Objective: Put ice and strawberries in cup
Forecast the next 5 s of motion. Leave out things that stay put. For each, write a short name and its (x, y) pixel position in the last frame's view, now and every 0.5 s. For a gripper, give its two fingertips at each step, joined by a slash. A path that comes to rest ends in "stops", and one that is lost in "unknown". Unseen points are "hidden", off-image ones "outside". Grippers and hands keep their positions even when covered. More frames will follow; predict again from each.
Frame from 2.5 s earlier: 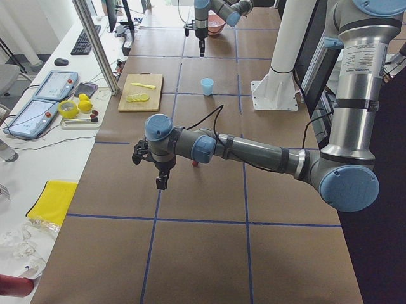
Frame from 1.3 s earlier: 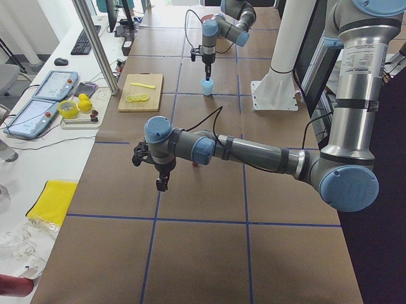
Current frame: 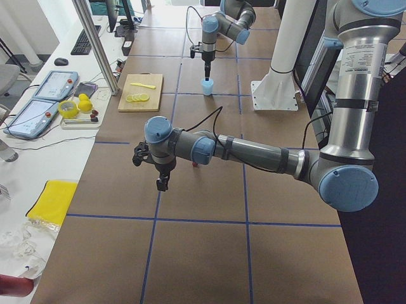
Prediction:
robot's left gripper: (166, 188)/(172, 169) (170, 178)/(174, 159) (183, 164)/(185, 148) (193, 164)/(193, 150) (193, 170)/(193, 156) (193, 169)/(193, 156) (194, 167)/(194, 160) (199, 153)/(198, 148) (200, 115)/(200, 111) (209, 88)/(208, 85) (208, 79)/(207, 76)
robot's right gripper: (205, 80)/(206, 71) (197, 62)/(198, 55) (189, 35)/(188, 29) (189, 22)/(186, 16) (189, 20)/(187, 14) (189, 19)/(187, 13) (190, 19)/(187, 13) (190, 18)/(187, 11) (193, 13)/(191, 7) (198, 6)/(195, 0) (200, 6)/outside

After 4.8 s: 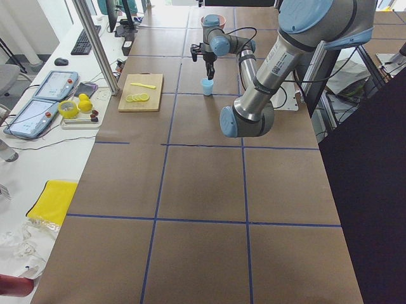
robot's left gripper: (209, 81)/(208, 77) (205, 80)/(204, 77) (205, 81)/(204, 77) (207, 82)/(205, 76) (207, 82)/(205, 72) (197, 85)/(197, 74) (179, 100)/(181, 89) (164, 121)/(170, 108) (153, 156)/(162, 142) (145, 200)/(157, 181) (143, 222)/(156, 201)
robot's right gripper: (199, 6)/outside (200, 6)/outside (200, 6)/outside (200, 6)/outside (200, 5)/outside (202, 3)/outside outside outside stops

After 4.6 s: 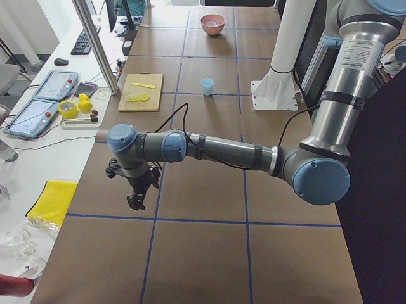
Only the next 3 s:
robot's left gripper: (144, 208)/(157, 188) (142, 226)/(156, 205) (143, 238)/(156, 215) (152, 234)/(161, 209) (174, 218)/(178, 195) (179, 219)/(183, 197) (180, 219)/(184, 197)

